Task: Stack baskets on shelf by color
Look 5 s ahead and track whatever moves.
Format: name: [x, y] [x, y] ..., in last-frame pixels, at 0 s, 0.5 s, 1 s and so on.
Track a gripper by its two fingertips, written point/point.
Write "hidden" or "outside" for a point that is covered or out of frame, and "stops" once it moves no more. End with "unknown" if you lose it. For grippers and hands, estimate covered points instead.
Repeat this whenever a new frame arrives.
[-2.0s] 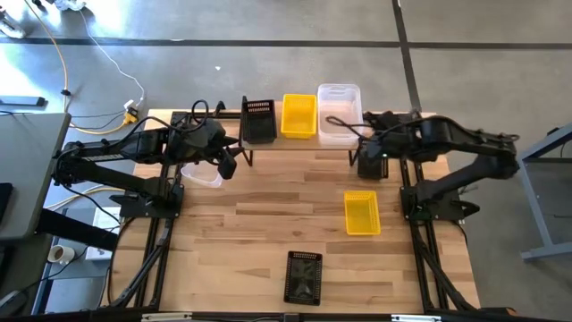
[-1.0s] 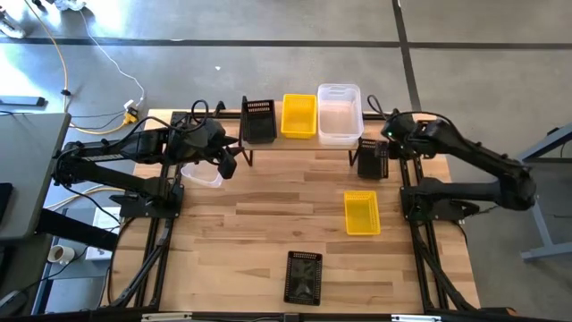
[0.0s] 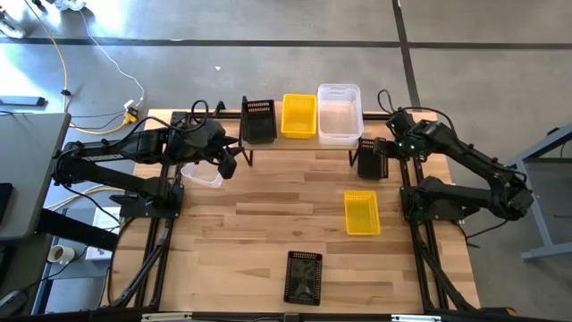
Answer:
black perforated basket: [373, 159] [373, 159] [373, 159] [373, 159] [374, 159] [377, 157] [384, 149] [389, 135] [409, 106] [394, 86] [338, 115]
robot's left gripper: [238, 141]/[243, 148] [238, 141]/[243, 148] [238, 141]/[243, 148] [238, 141]/[243, 148] [238, 141]/[243, 148] [238, 141]/[243, 148] [239, 143]/[244, 150] [239, 143]/[244, 150] [239, 143]/[244, 150] [239, 142]/[244, 150] [237, 160]/[240, 169]
robot's right gripper: [386, 155]/[390, 155] [387, 156]/[392, 158] [386, 159]/[390, 160] [383, 163]/[388, 164] [385, 165]/[387, 165] [390, 163]/[390, 163] [398, 159]/[398, 159] [399, 147]/[399, 147] [415, 118]/[415, 118] [399, 96]/[399, 96] [349, 121]/[349, 121]

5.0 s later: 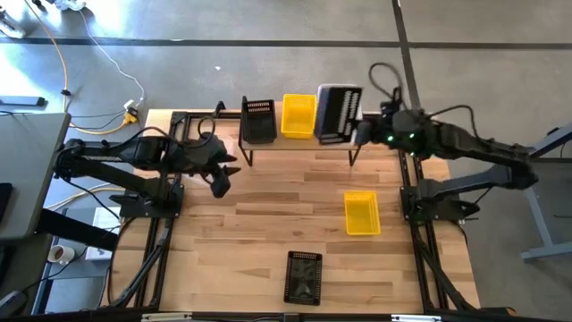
black perforated basket: [338, 115] [308, 156] [287, 179] [278, 186] [276, 185] [275, 184] [269, 184] [263, 181] [259, 177] [255, 172] [254, 152]
robot's left gripper: [237, 160]/[240, 169] [240, 186]/[241, 196] [249, 206]/[250, 217] [259, 211]/[259, 222] [267, 215]/[267, 226] [271, 208]/[271, 219] [269, 200]/[269, 209] [268, 204]/[268, 206] [267, 211]/[267, 211] [261, 205]/[261, 205] [255, 164]/[255, 164]
robot's right gripper: [349, 121]/[349, 121] [319, 163]/[319, 163] [299, 182]/[299, 182] [288, 190]/[288, 190] [288, 188]/[288, 188] [287, 187]/[287, 187] [283, 190]/[283, 190] [279, 192]/[279, 192] [277, 193]/[279, 193] [283, 185]/[286, 183] [300, 155]/[302, 152]

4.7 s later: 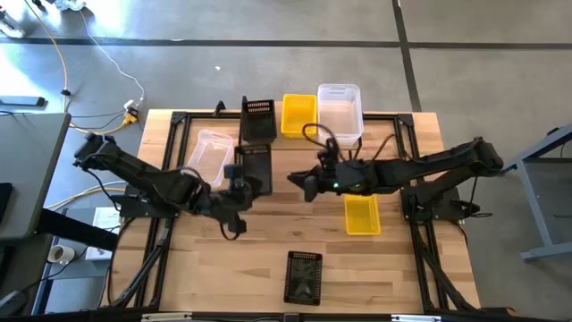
black perforated basket: [254, 170] [253, 140] [253, 110] [254, 96] [257, 105] [259, 114] [259, 119] [259, 120] [259, 118] stops
robot's left gripper: [259, 194]/[259, 194] [255, 147]/[255, 147] [257, 127]/[257, 127] [260, 121]/[260, 121] [261, 131]/[261, 131] [262, 137]/[262, 137] [262, 136]/[262, 137] [261, 131]/[261, 139] [257, 124]/[258, 134] [256, 117]/[258, 127] [246, 140]/[247, 150]
robot's right gripper: [288, 177]/[290, 175] [309, 137]/[312, 134] [325, 106]/[328, 103] [327, 104]/[330, 101] [329, 107]/[332, 105] [329, 107]/[332, 105] [329, 107]/[332, 105] [329, 107]/[332, 105] [328, 109]/[331, 106] [324, 127]/[326, 124] [340, 180]/[343, 176]

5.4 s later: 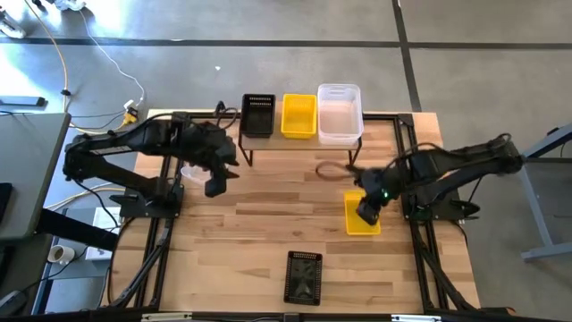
yellow perforated basket: [362, 213] [362, 213] [362, 213] [356, 213] [341, 212] [324, 172] [306, 105] [305, 89] [301, 101] [300, 106] [299, 108]
robot's left gripper: [238, 165]/[238, 175] [238, 176]/[238, 186] [238, 176]/[238, 186] [239, 172]/[239, 183] [239, 172]/[239, 183] [238, 163]/[240, 173] [236, 153]/[240, 163] stops
robot's right gripper: [356, 211]/[358, 207] [365, 234]/[366, 228] [362, 238]/[363, 230] [363, 239]/[364, 235] [345, 236]/[345, 236] [318, 213]/[318, 213] [306, 142]/[306, 142] [301, 112]/[301, 112] [303, 129]/[303, 129] stops

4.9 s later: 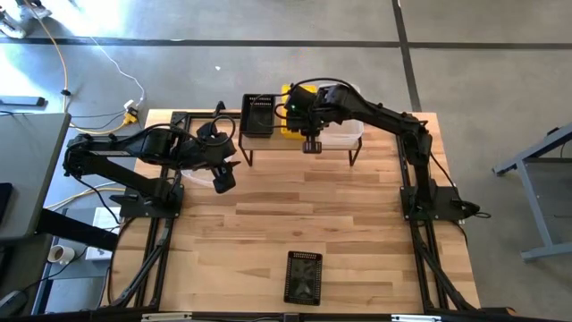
robot's left gripper: [236, 151]/[240, 162] [236, 151]/[240, 162] [236, 151]/[240, 162] [236, 151]/[240, 162] [235, 152]/[239, 162] [232, 157]/[236, 167] [232, 165]/[234, 175] stops
robot's right gripper: [303, 130]/[303, 130] [304, 128]/[304, 128] [302, 128]/[302, 126] [302, 127]/[302, 120] [302, 156]/[304, 150] [305, 188]/[308, 181] [309, 214]/[314, 208] [323, 243]/[329, 238] [322, 263]/[329, 260] [318, 269]/[325, 267] [316, 264]/[319, 264]

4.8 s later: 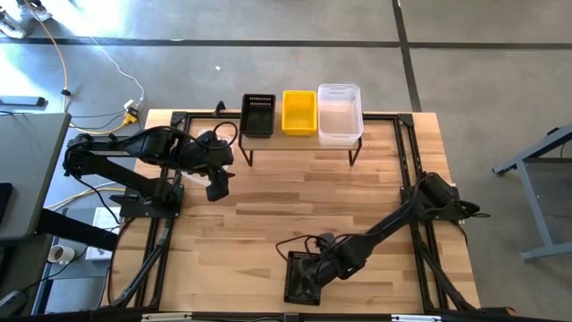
black perforated basket: [303, 278] [293, 270] [276, 237] [268, 210] [266, 199] [260, 196] [253, 195] [245, 196] [244, 194] [245, 190] [245, 174]
robot's left gripper: [232, 165]/[234, 175] [232, 166]/[234, 177] [237, 183]/[237, 195] [240, 193]/[239, 204] [246, 202]/[245, 214] [249, 211]/[246, 222] [248, 214]/[245, 225] [245, 212]/[243, 222] [245, 215]/[244, 216] [245, 215]/[245, 215] [246, 202]/[246, 202]
robot's right gripper: [316, 267]/[322, 266] [305, 254]/[306, 254] [286, 217]/[286, 217] [278, 191]/[278, 191] [278, 179]/[278, 179] [272, 179]/[272, 179] [265, 177]/[265, 177] [260, 178]/[260, 178] [260, 179]/[260, 179] [260, 181]/[264, 179] [269, 170]/[276, 166]

